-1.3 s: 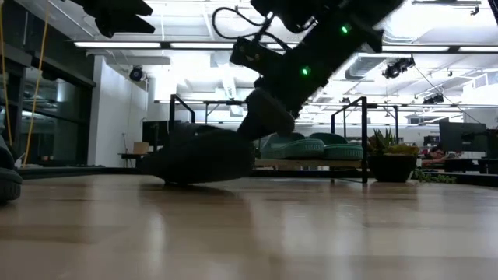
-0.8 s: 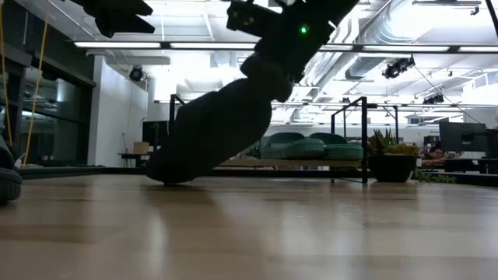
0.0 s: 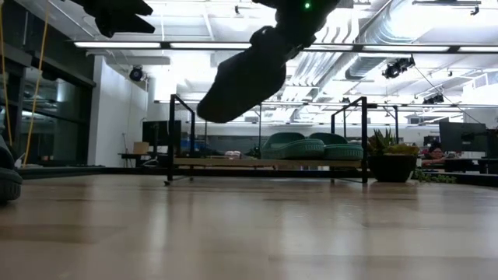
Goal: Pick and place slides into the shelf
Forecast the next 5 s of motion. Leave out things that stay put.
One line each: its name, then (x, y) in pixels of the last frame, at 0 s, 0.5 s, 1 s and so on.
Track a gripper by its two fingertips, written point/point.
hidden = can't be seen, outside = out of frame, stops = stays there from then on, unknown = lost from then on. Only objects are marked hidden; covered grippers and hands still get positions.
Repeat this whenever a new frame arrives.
dark slide sandal: (242, 84) (245, 102) (249, 121) (252, 139) (252, 141) (251, 144) stops
robot's left gripper: (154, 30)/(153, 16) (154, 30)/(153, 16) (154, 30)/(153, 16) (154, 30)/(153, 16) (154, 30)/(153, 17) (154, 30)/(153, 17) (154, 30)/(153, 17) (152, 33)/(150, 19) (129, 26)/(125, 10) stops
robot's right gripper: (267, 66)/(267, 66) (270, 90)/(270, 90) (266, 111)/(266, 111) (269, 124)/(269, 124) (267, 131)/(267, 131) (261, 142)/(264, 139) (252, 133)/(264, 121) (220, 102)/(231, 91) (176, 93)/(187, 87) (110, 73)/(126, 65) (67, 114)/(87, 97)

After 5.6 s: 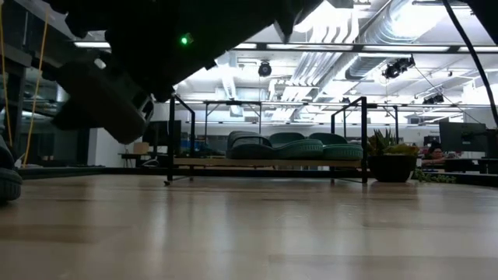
dark slide sandal: (5, 173) (5, 173) (5, 173) (5, 173) (5, 173) (5, 173) (5, 173) (4, 164) (12, 123) (36, 52) (48, 35)
robot's left gripper: (125, 28)/(121, 12) (117, 52)/(112, 37) (105, 75)/(97, 52) (75, 115)/(63, 87) (36, 124)/(13, 89) (1, 136)/outside outside outside outside (45, 4)/(44, 2) outside
robot's right gripper: (59, 118)/(81, 101) (137, 80)/(150, 68) (175, 88)/(185, 78) (182, 74)/(192, 65) (187, 78)/(195, 69) (190, 83)/(197, 73) (195, 83)/(199, 72) (194, 78)/(199, 68) (191, 75)/(195, 66) outside (132, 7)/outside

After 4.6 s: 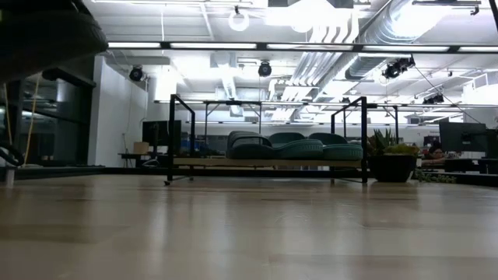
dark slide sandal: (40, 37) (50, 35) (60, 33) (64, 31) (63, 30) (69, 34) (85, 44) (125, 53) (162, 60) (182, 68) (202, 75)
robot's left gripper: outside outside outside outside outside outside (110, 11)/(103, 1) (144, 25)/outside (136, 30)/(124, 3) (127, 41)/(115, 21) (129, 29)/(119, 10)
robot's right gripper: outside (127, 8)/outside (120, 2)/outside (121, 20)/outside (110, 34)/(110, 19) (106, 22)/(106, 21) (106, 24)/(106, 23) (141, 24)/(141, 23) (174, 29)/(174, 29) (187, 56)/(187, 55) (218, 51)/(219, 50)

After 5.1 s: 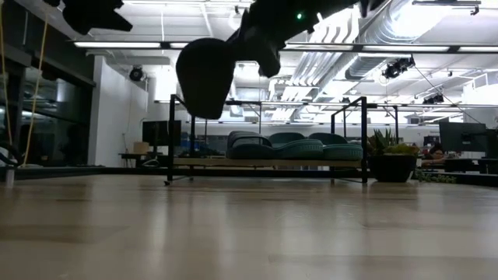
dark slide sandal: (206, 77) (210, 93) (212, 108) (209, 116) (209, 122) (209, 129) (208, 135) (206, 138) (204, 143) stops
robot's left gripper: (131, 26)/(124, 9) (138, 5)/outside (139, 1)/outside stops
robot's right gripper: (217, 56)/(217, 56) (217, 75)/(218, 75) (221, 95)/(222, 94) (216, 105)/(216, 104) (218, 110)/(218, 110) (217, 113)/(217, 113) (215, 123)/(216, 121) (215, 129)/(216, 120) (211, 128)/(211, 119) (209, 127)/(207, 117) (192, 108)/(194, 99)

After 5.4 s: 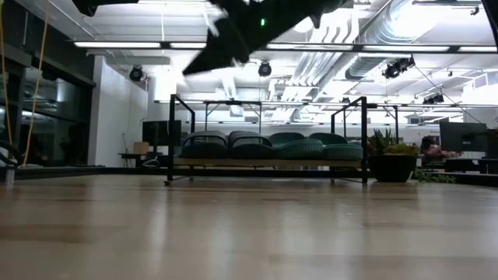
robot's left gripper: outside outside outside (160, 5)/outside (158, 38)/(151, 23) (143, 51)/(138, 41) (139, 46)/(130, 34) (145, 78)/(139, 69) (145, 84)/(139, 76) (134, 80)/(128, 72) (131, 82)/(125, 74)
robot's right gripper: (184, 75)/(190, 73) (171, 30)/(182, 36) (172, 23)/(185, 37) outside/(184, 2) outside outside/(260, 15) outside/(324, 7) (333, 7)/(324, 26) (340, 15)/(331, 34) (390, 10)/(374, 30) (393, 15)/(377, 34)

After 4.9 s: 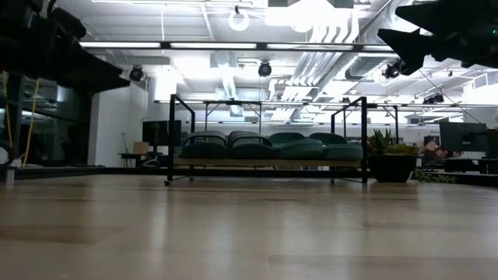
robot's left gripper: (130, 85)/(124, 78) (135, 71)/(127, 60) (136, 76)/(128, 67) (138, 84)/(130, 78) stops
robot's right gripper: (393, 13)/(377, 32) (387, 26)/(373, 44) (385, 52)/(372, 67) (389, 89)/(376, 97) (395, 109)/(380, 113) stops

